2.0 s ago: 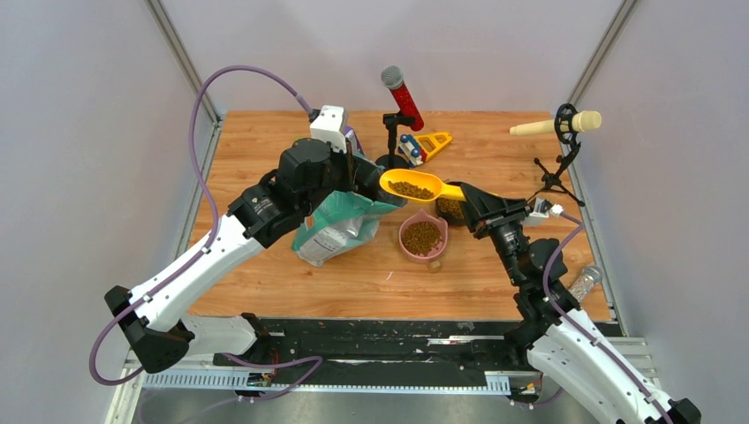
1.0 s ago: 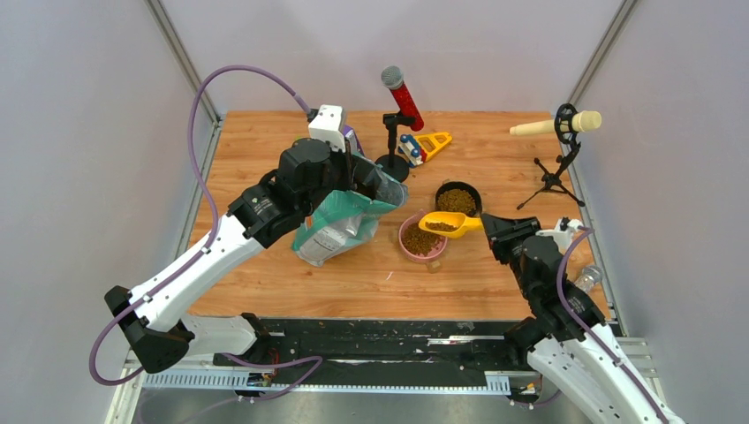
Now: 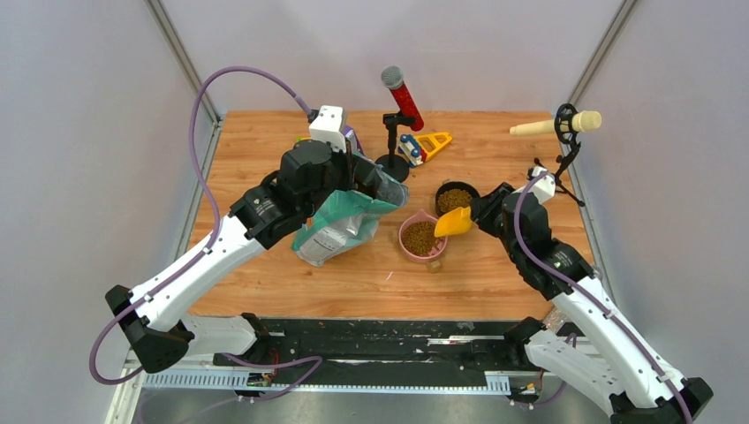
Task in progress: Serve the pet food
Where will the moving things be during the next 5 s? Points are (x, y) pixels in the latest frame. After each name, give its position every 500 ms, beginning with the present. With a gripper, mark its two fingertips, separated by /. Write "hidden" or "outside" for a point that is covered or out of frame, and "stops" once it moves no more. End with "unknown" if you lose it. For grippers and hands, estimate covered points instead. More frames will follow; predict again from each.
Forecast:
yellow plastic scoop: (460, 219) (451, 193) hidden hidden hidden hidden (397, 195) (415, 188) (421, 190) (428, 192) (436, 194)
robot's left gripper: (355, 158)/(355, 158) (355, 158)/(355, 158) (355, 158)/(355, 158) (358, 157)/(358, 157) (363, 161)/(363, 161) (385, 174)/(385, 174) (378, 167)/(378, 167) (372, 162)/(372, 162) stops
robot's right gripper: (473, 202)/(481, 206) (485, 180)/(492, 182) (431, 158)/(437, 153) (376, 172)/(384, 167) (369, 177)/(379, 174) (385, 189)/(391, 191) (414, 188)/(417, 192) (450, 181)/(451, 185) (450, 186)/(450, 191) (462, 188)/(461, 193) (469, 191)/(467, 195)

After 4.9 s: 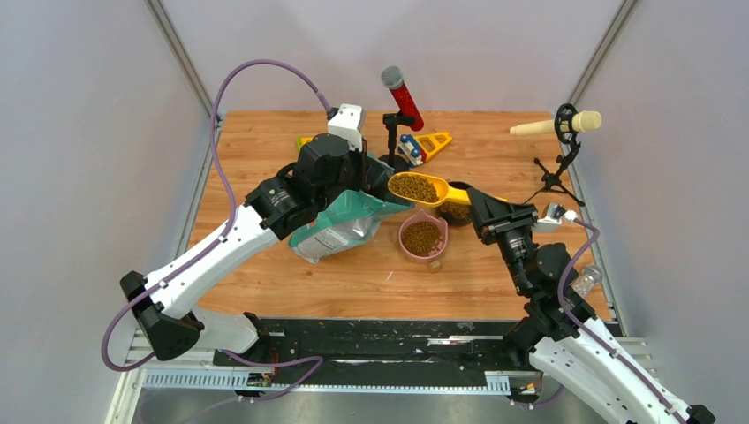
yellow plastic scoop: (434, 193) (445, 199) (455, 204) (459, 209) (463, 214) (463, 221) (460, 237) (457, 239) (455, 235) stops
robot's right gripper: (468, 190)/(467, 195) (479, 197)/(477, 202) (490, 204)/(488, 209) (490, 210)/(489, 216) (494, 217)/(492, 222) (494, 224)/(493, 229) (484, 234)/(486, 241) (478, 236)/(481, 242) (469, 226)/(474, 232) (469, 221)/(474, 226) (472, 220)/(478, 226)

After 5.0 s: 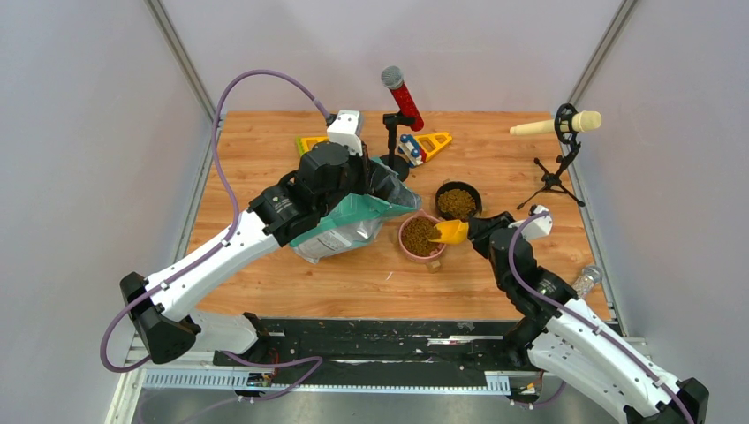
yellow plastic scoop: (456, 232) (461, 226) (462, 206) (447, 186) (400, 187) hidden (377, 191) (390, 197) (402, 198) (413, 196) (412, 196)
robot's left gripper: (373, 164)/(373, 164) (373, 164)/(373, 164) (373, 164)/(373, 164) (372, 164)/(372, 164) (369, 164)/(369, 164) (372, 162)/(372, 162) (383, 169)/(383, 169) (387, 171)/(387, 171) (381, 166)/(381, 166) stops
robot's right gripper: (472, 220)/(477, 225) (474, 215)/(481, 219) (478, 195)/(485, 198) (463, 174)/(469, 173) (397, 180)/(405, 175) (379, 181)/(387, 177) (389, 184)/(396, 186) (404, 191)/(407, 195) (429, 190)/(431, 195) (437, 190)/(439, 194) (435, 188)/(437, 193)

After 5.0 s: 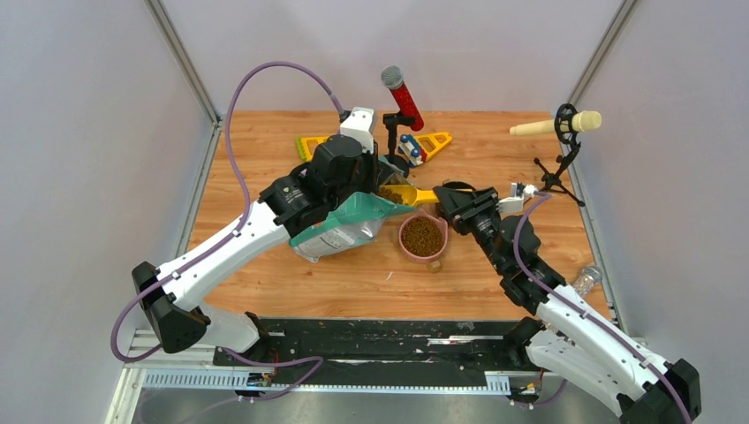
yellow plastic scoop: (412, 196) (412, 192) (419, 186) (423, 186) (432, 186) (453, 186) (473, 186) (492, 189) (505, 198) (501, 204) (495, 207)
robot's left gripper: (379, 165)/(379, 165) (375, 162)/(375, 162) (373, 160)/(373, 160) (369, 158)/(369, 158) (370, 159)/(370, 159) (368, 160)/(368, 160) stops
robot's right gripper: (436, 188)/(437, 193) (436, 184)/(437, 188) (446, 177)/(446, 182) (457, 177)/(456, 182) (457, 184)/(454, 189) (466, 188)/(463, 193) (493, 189)/(490, 193) (523, 190)/(522, 196) (527, 201)/(528, 208) (524, 203)/(525, 210) (518, 205)/(520, 212)

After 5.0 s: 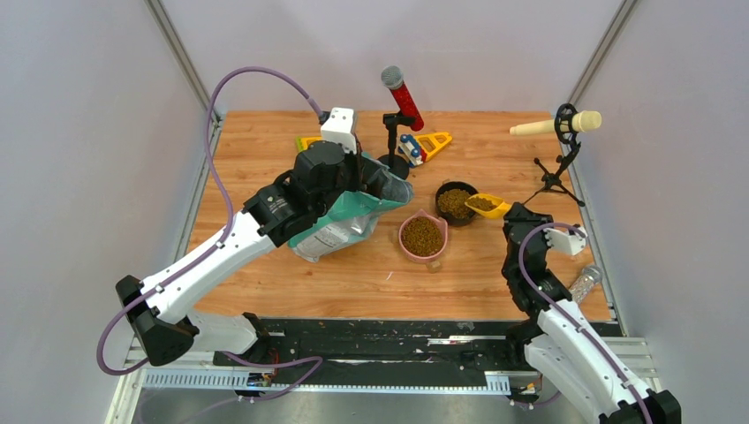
yellow plastic scoop: (495, 207) (493, 204) (492, 202) (488, 200) (480, 204) (463, 231) (461, 258) (471, 271) (483, 266) (483, 265) (471, 265)
robot's left gripper: (363, 160)/(363, 160) (363, 160)/(363, 160) (362, 160)/(362, 160) (361, 160)/(361, 160) (359, 159)/(359, 159) (355, 160)/(355, 160) (354, 160)/(354, 160) (353, 160)/(353, 160) (346, 159)/(346, 159) (341, 158)/(341, 158) (338, 158)/(338, 158)
robot's right gripper: (517, 205)/(520, 212) (515, 199)/(518, 206) (513, 195)/(517, 202) (504, 185)/(511, 191) (502, 180)/(510, 185) (446, 228)/(452, 228) (459, 251)/(464, 255) (471, 239)/(480, 248) (481, 213)/(506, 234) (425, 196)/(455, 196) (377, 179)/(407, 172)

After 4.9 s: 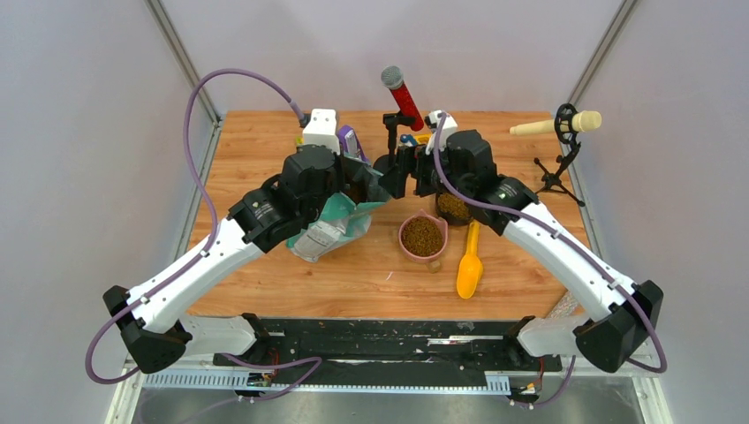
teal pet food bag: (338, 212) (335, 212) (336, 225) (347, 226) (350, 219) stops
robot's left gripper: (338, 158)/(338, 158) (334, 158)/(334, 158) (328, 175)/(328, 175) (336, 186)/(336, 186) (336, 178)/(336, 178) (336, 176)/(336, 176) (336, 175)/(336, 175) (308, 157)/(347, 155) (275, 142)/(308, 164) (314, 134)/(320, 166) (337, 148)/(335, 174)
robot's right gripper: (380, 181)/(411, 173) (370, 181)/(371, 180) (329, 163)/(330, 162) (320, 167)/(321, 166) (328, 169)/(343, 151) (362, 207)/(375, 170) (356, 203)/(370, 179) (363, 193)/(364, 191) (366, 194)/(367, 193) (367, 199)/(368, 197) (368, 200)/(369, 198)

